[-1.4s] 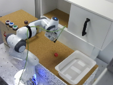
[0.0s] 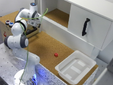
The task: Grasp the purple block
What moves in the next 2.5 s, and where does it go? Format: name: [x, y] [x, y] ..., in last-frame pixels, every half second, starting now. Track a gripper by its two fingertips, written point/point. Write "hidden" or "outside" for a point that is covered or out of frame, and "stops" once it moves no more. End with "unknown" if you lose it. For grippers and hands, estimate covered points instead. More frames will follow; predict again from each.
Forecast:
gripper: [38, 24]/[32, 22] [30, 20]/[24, 18] [29, 19]/[23, 17] [29, 19]/[24, 17] [30, 20]/[25, 18] [29, 21]/[24, 19]

